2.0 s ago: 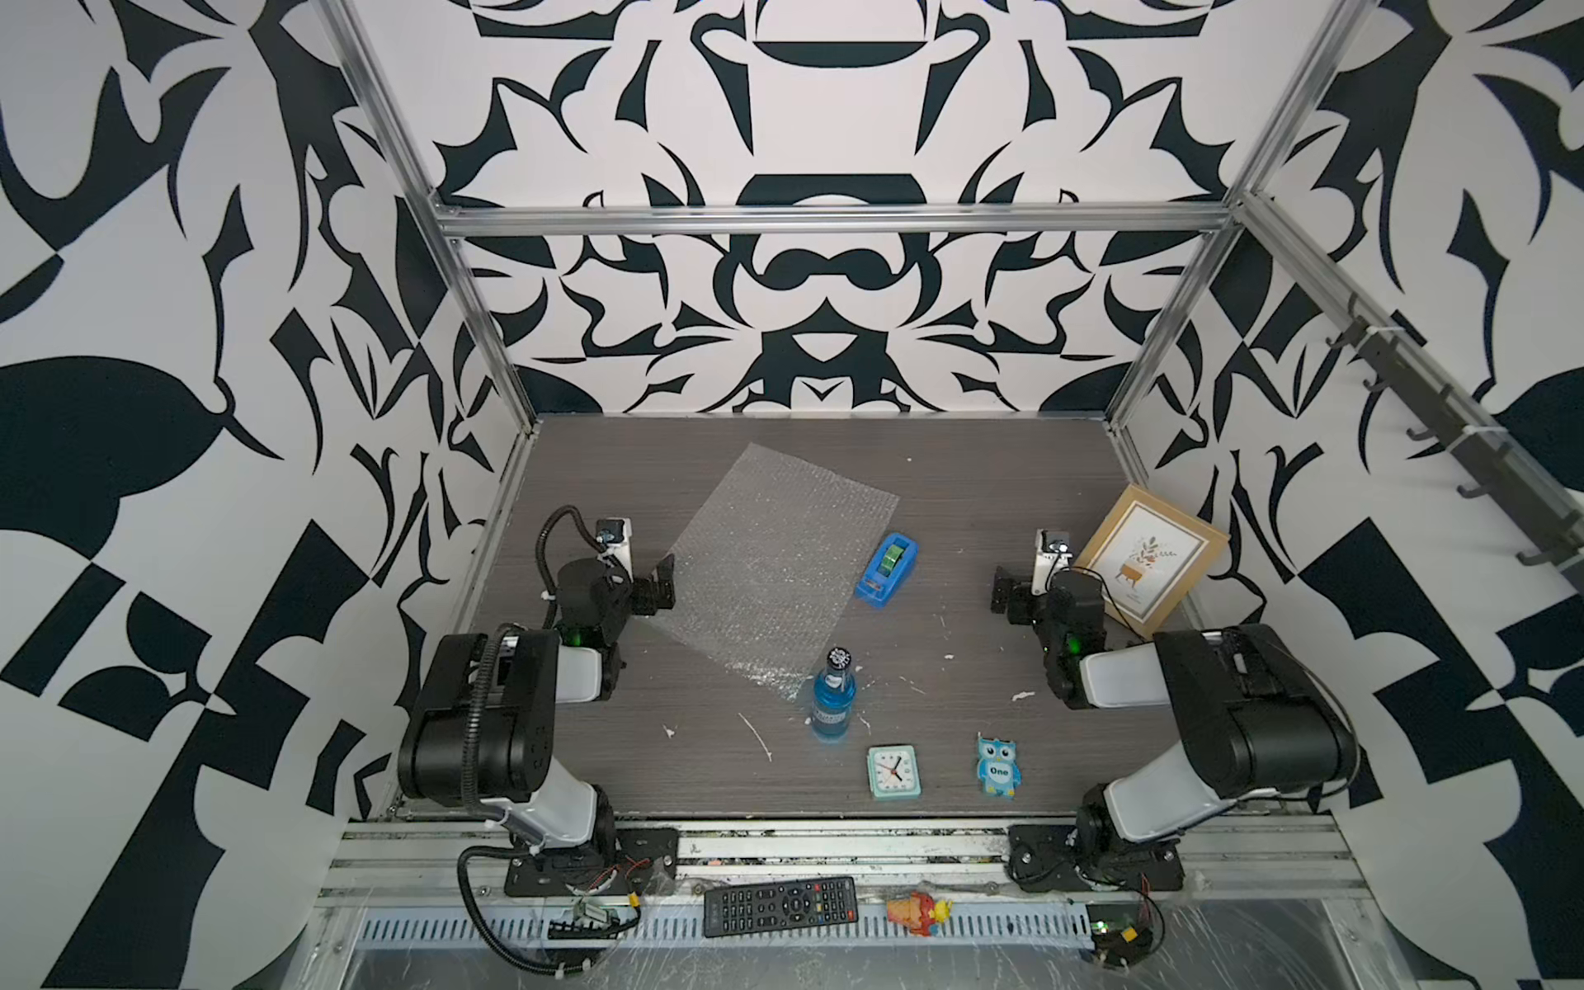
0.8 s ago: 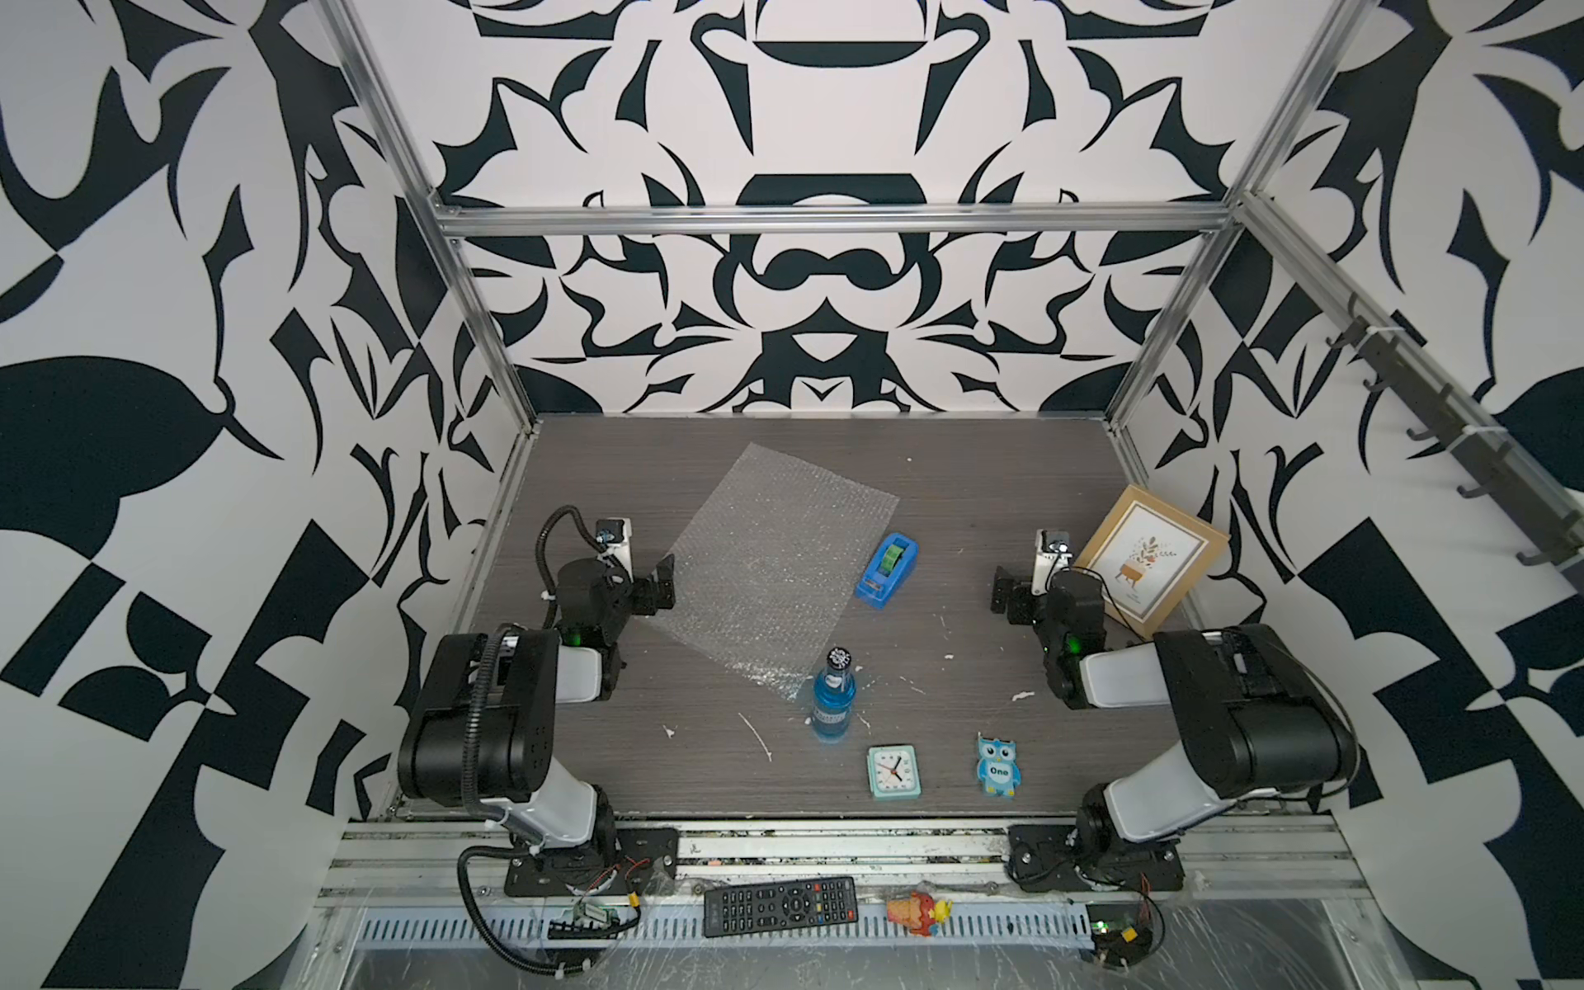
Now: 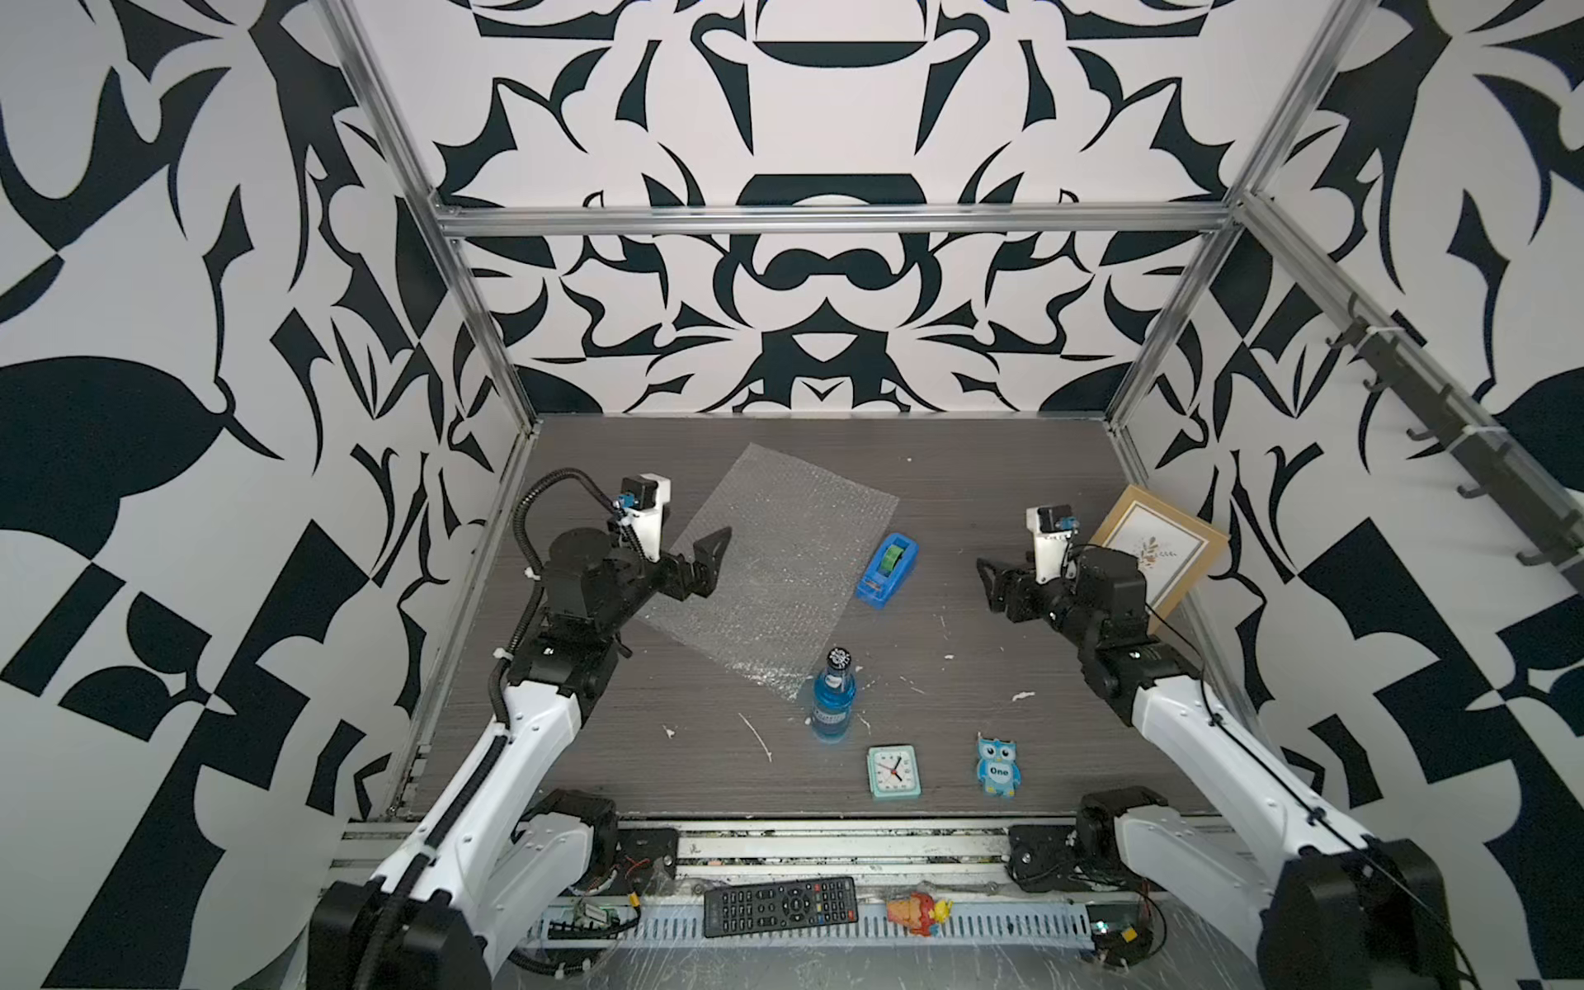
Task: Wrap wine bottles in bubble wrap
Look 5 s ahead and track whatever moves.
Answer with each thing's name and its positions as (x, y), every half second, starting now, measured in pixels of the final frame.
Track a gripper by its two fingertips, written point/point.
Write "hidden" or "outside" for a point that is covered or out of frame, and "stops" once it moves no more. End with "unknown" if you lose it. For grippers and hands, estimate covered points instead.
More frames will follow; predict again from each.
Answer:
blue glass bottle: (834, 695) (834, 695) (834, 695) (830, 691) (825, 684) (832, 671) (794, 642) (757, 613) (753, 616) (769, 626) (766, 663)
bubble wrap sheet: (765, 567) (765, 567) (765, 567) (765, 567) (765, 567) (765, 567) (765, 567) (765, 567) (767, 569) (760, 595) (762, 601)
robot's left gripper: (670, 510)/(729, 530) (719, 595)/(773, 624) (737, 631)/(785, 632) (762, 633)/(803, 628) (781, 641)/(818, 634) (771, 628)/(811, 621) (625, 606)/(665, 574) (632, 634)/(664, 603) (638, 613)/(652, 598) (645, 667)/(645, 667) (662, 710)/(663, 709)
robot's right gripper: (978, 562)/(1023, 555) (903, 661)/(935, 627) (867, 720)/(893, 677) (836, 733)/(863, 684) (804, 715)/(835, 668) (816, 695)/(838, 666) (781, 587)/(803, 560) (753, 635)/(769, 609) (750, 642)/(764, 615) (781, 654)/(789, 624) (779, 699)/(780, 666)

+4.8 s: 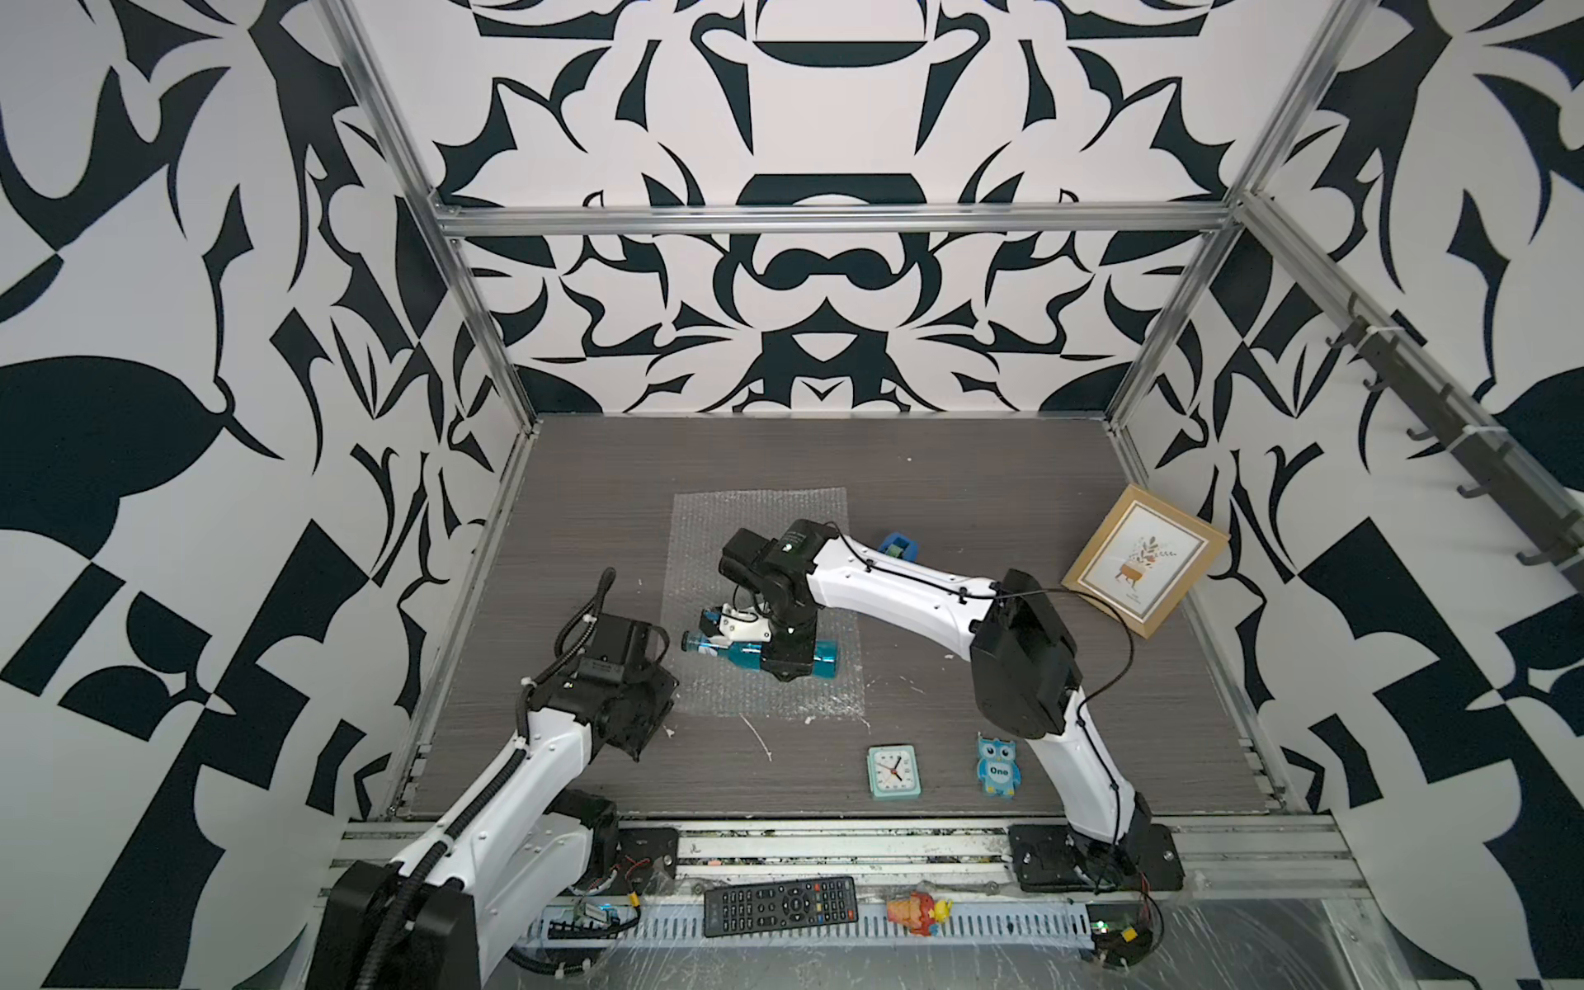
robot's left gripper: (664, 701)/(664, 701) (656, 716)/(676, 687) (643, 715)/(671, 680) (628, 660)/(665, 633) (679, 599)/(709, 611) (750, 736)/(753, 756) (765, 722)/(765, 737) (765, 693)/(765, 725) (770, 704)/(770, 705) (786, 704)/(786, 705) (770, 676)/(770, 677)
robot's right gripper: (783, 679)/(786, 646) (784, 703)/(783, 670) (784, 697)/(781, 664) (782, 704)/(776, 655) (781, 676)/(788, 629) (795, 638)/(815, 619) (772, 644)/(793, 628) (755, 640)/(774, 625) (754, 645)/(769, 631) (767, 664)/(781, 651) (761, 641)/(772, 634)

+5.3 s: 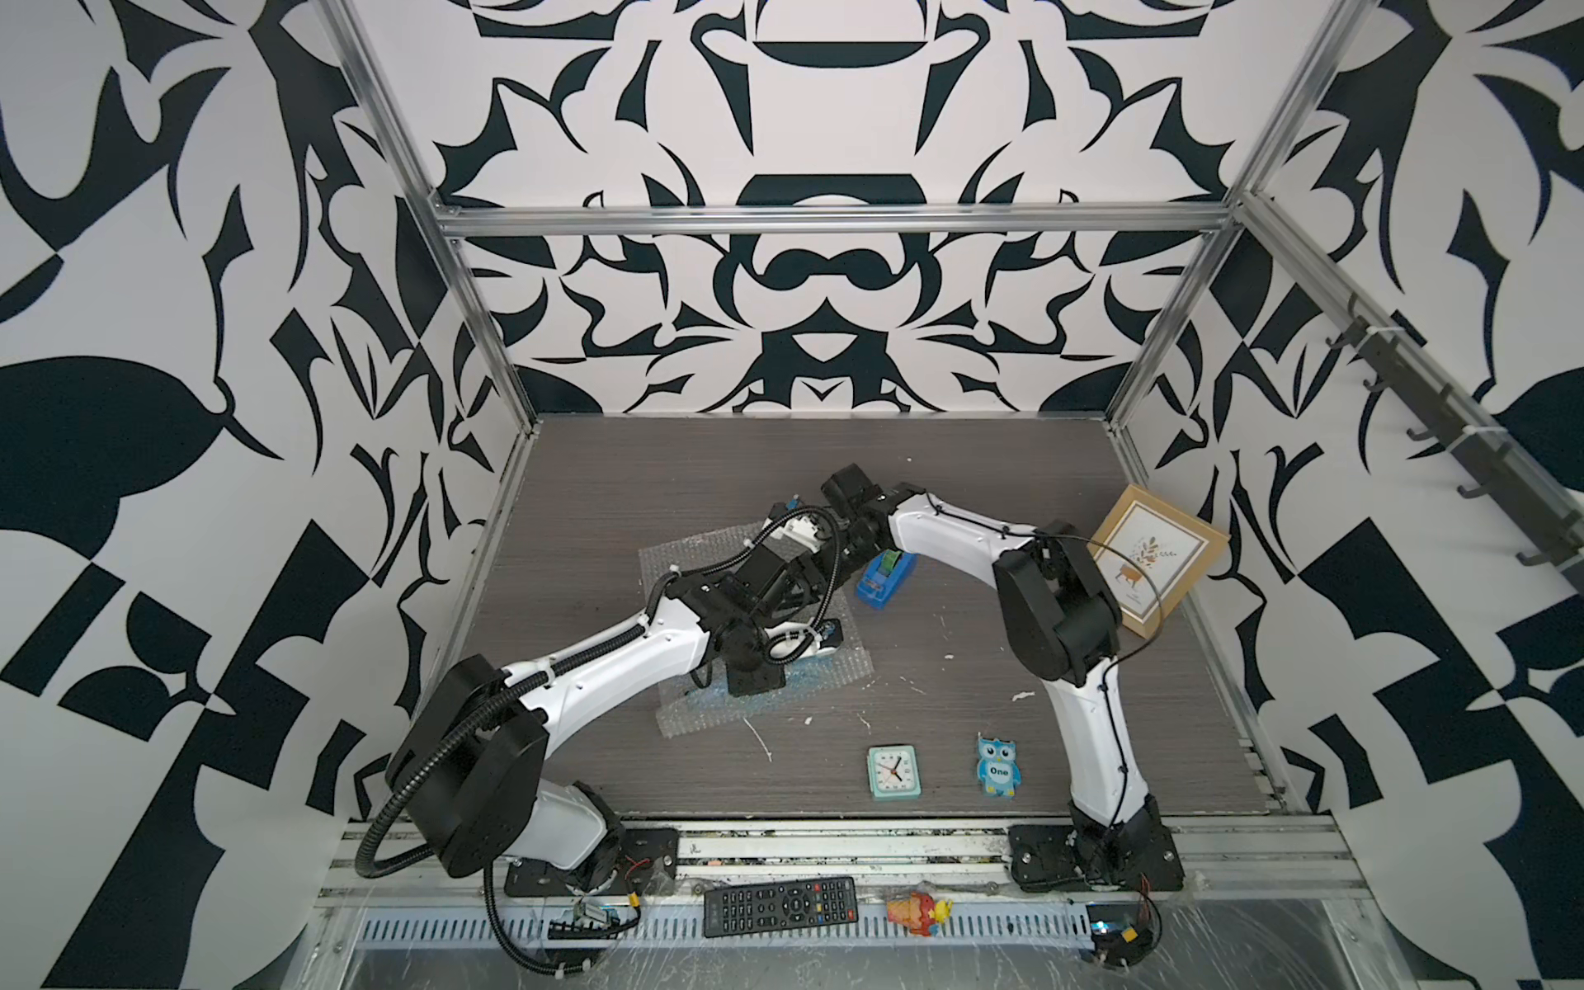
robot's left gripper: (773, 666)/(773, 666) (771, 654)/(771, 654) (772, 649)/(772, 649) (771, 644)/(773, 652) (779, 628)/(784, 649) (779, 641)/(785, 675) stops
robot's right gripper: (770, 606)/(784, 598) (841, 607)/(856, 595) (846, 620)/(863, 606) (836, 625)/(836, 625) (834, 614)/(834, 614) (834, 620)/(834, 620) (831, 615)/(842, 613) (867, 608)/(887, 588) (838, 698)/(838, 646) (812, 679)/(802, 630) (805, 677)/(793, 638)

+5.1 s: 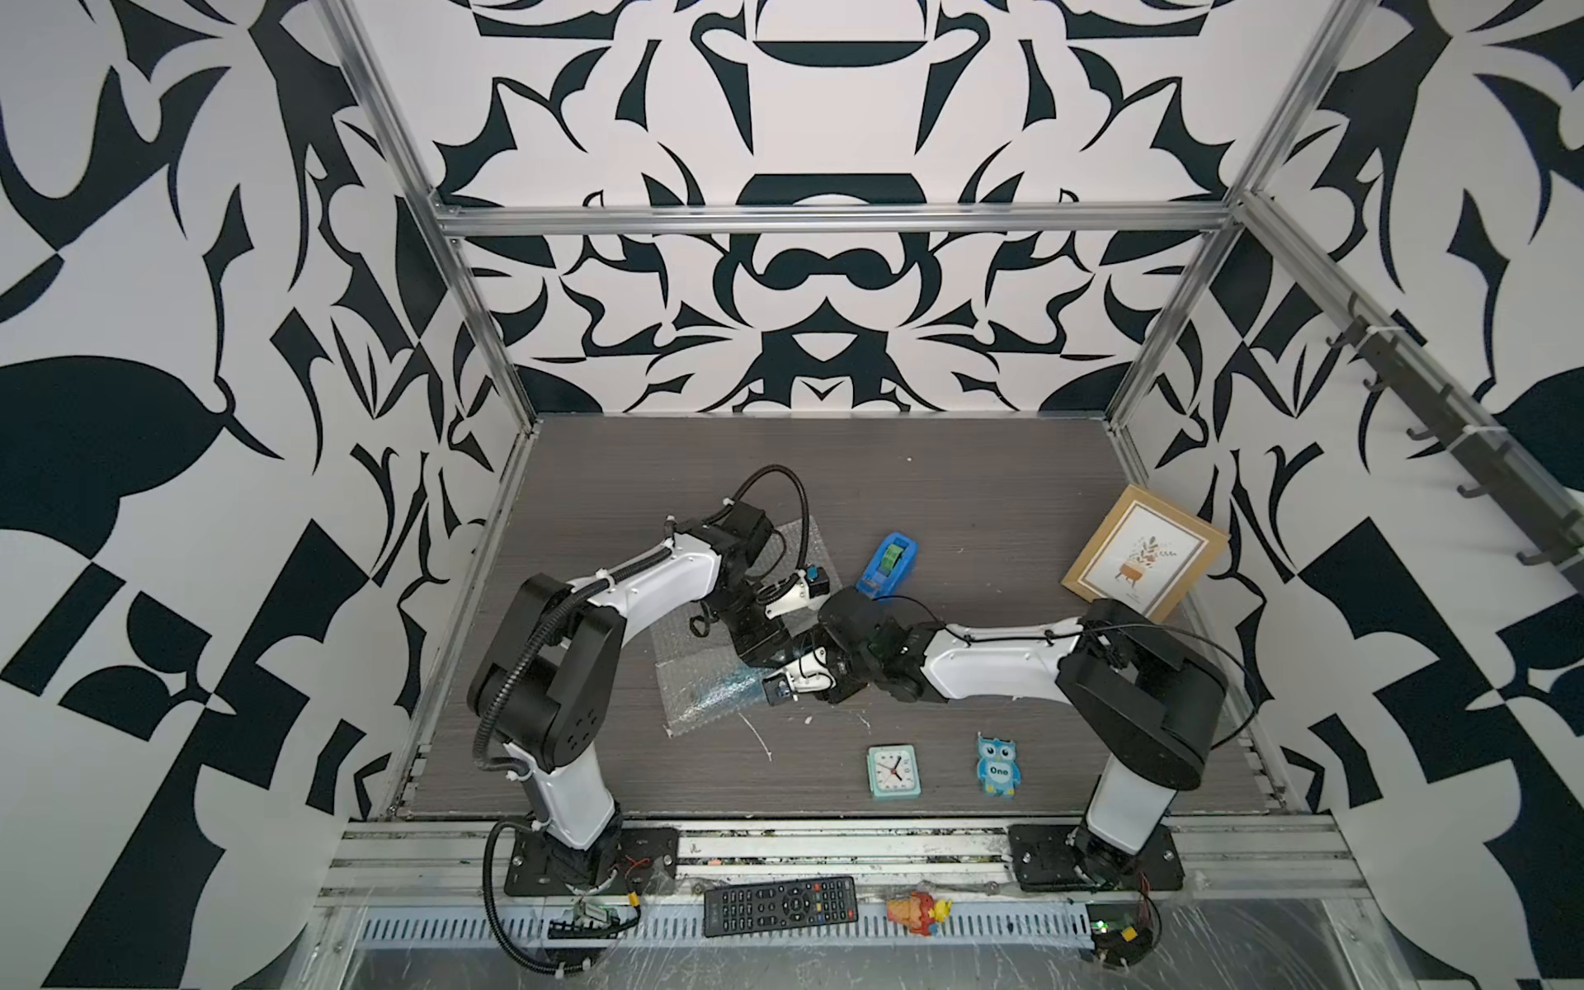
bubble wrap sheet: (747, 624) (750, 626) (761, 615) (771, 617) (775, 621) (775, 621) (774, 624) (771, 631) (764, 645) (757, 656) (751, 661)
robot's left gripper: (782, 647)/(790, 669) (751, 624)/(765, 658) (672, 576)/(698, 611) (747, 658)/(749, 705) (780, 655)/(774, 704) (784, 642)/(777, 693) (782, 653)/(777, 690) (784, 662)/(779, 698) (778, 679)/(777, 712) stops
robot's right gripper: (804, 675)/(794, 644) (805, 679)/(795, 646) (792, 679)/(792, 652) (790, 681)/(794, 668) (789, 687)/(794, 677) (789, 687)/(794, 677) (788, 688)/(794, 676) (789, 655)/(800, 632) (868, 620)/(899, 586) (855, 699)/(868, 631) (824, 728)/(813, 670)

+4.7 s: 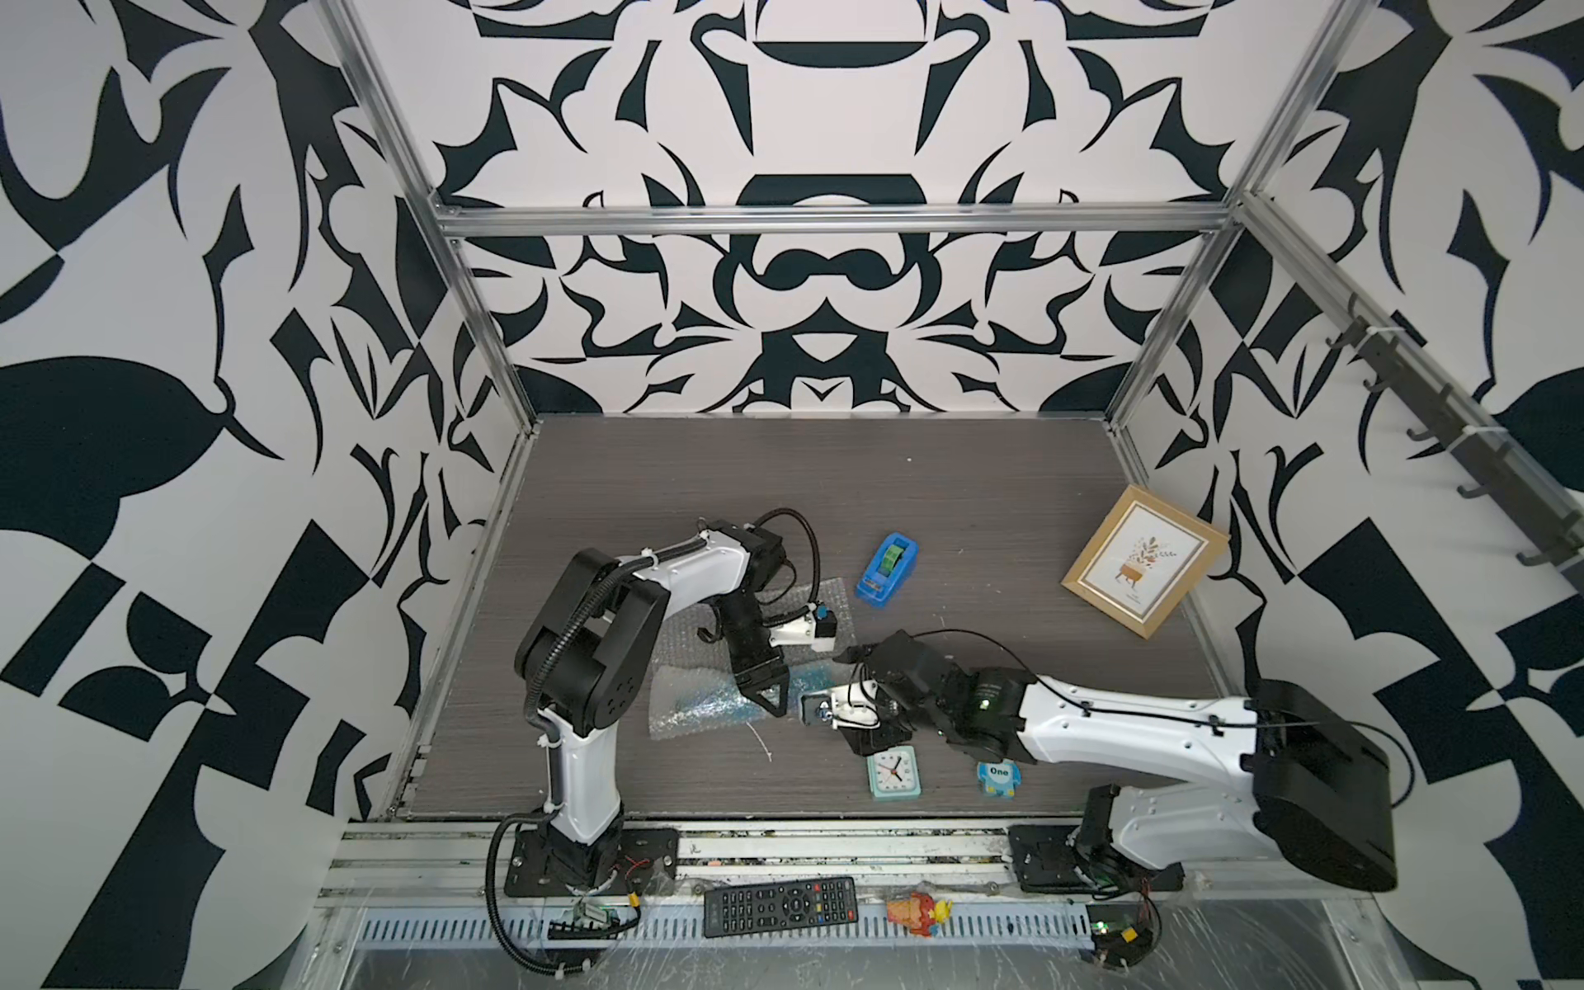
robot's left gripper: (775, 690)/(781, 714) (773, 687)/(781, 707) (772, 686)/(779, 707) (761, 640)/(774, 686) (635, 560)/(684, 598) (713, 629)/(724, 694) (744, 654)/(734, 718) (754, 641)/(746, 696) (749, 657)/(743, 696) (736, 677)/(733, 716) (739, 688)/(742, 721)
robot's right gripper: (840, 722)/(837, 661) (809, 721)/(797, 665) (798, 701)/(790, 667) (801, 705)/(794, 670) (798, 699)/(796, 667) (792, 693)/(795, 675) (790, 695)/(793, 684) (790, 695)/(794, 684) (794, 686)/(804, 668) (826, 630)/(847, 607) (849, 696)/(865, 627)

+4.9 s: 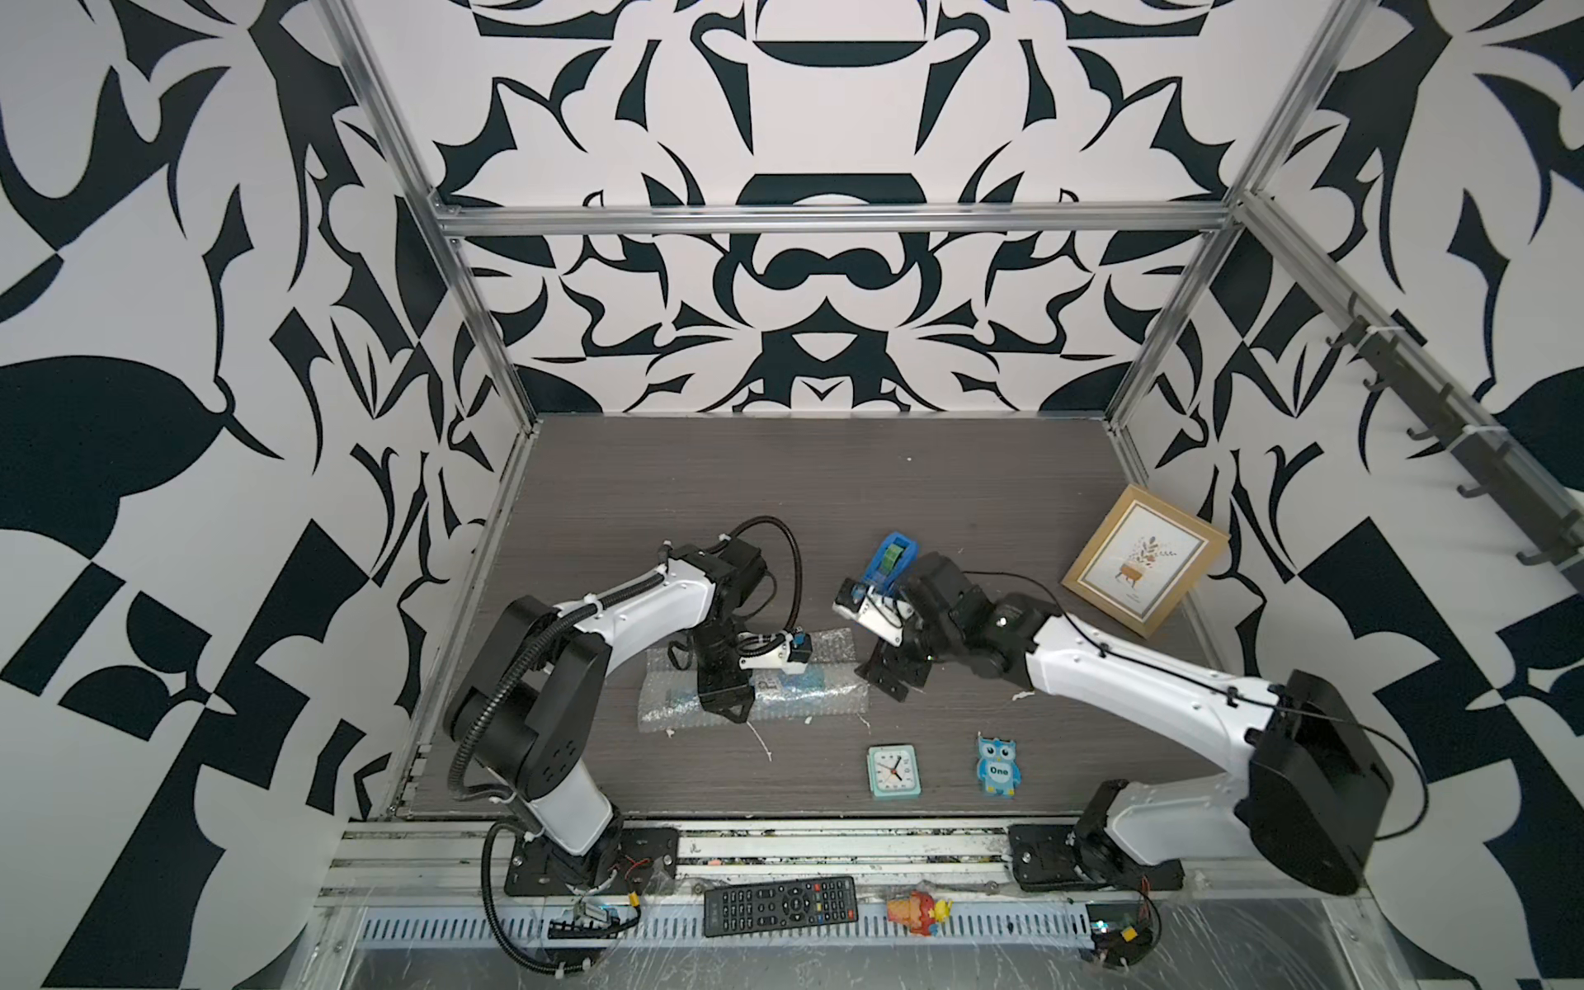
blue glass bottle: (750, 691) (745, 700) (745, 702) (747, 701) (751, 687) (758, 657) (760, 628) (761, 615) stops
bubble wrap sheet: (750, 681) (747, 688) (747, 692) (749, 695) (754, 686) (759, 657) (758, 628) (759, 613) stops
robot's left gripper: (739, 685)/(741, 719) (741, 695)/(747, 723) (743, 698)/(750, 723) (740, 680)/(751, 715) (726, 593)/(749, 643) (635, 550)/(698, 560) (696, 639)/(741, 613) (725, 622)/(755, 589) (745, 591)/(761, 575) (748, 588)/(765, 573) (726, 596)/(754, 577)
robot's right gripper: (858, 673)/(884, 613) (814, 733)/(806, 663) (795, 712)/(785, 665) (795, 708)/(787, 673) (791, 716)/(792, 680) (771, 688)/(793, 669) (750, 645)/(777, 643) (747, 628)/(773, 631) (752, 622)/(783, 623) (759, 617)/(797, 616) (775, 581)/(812, 576)

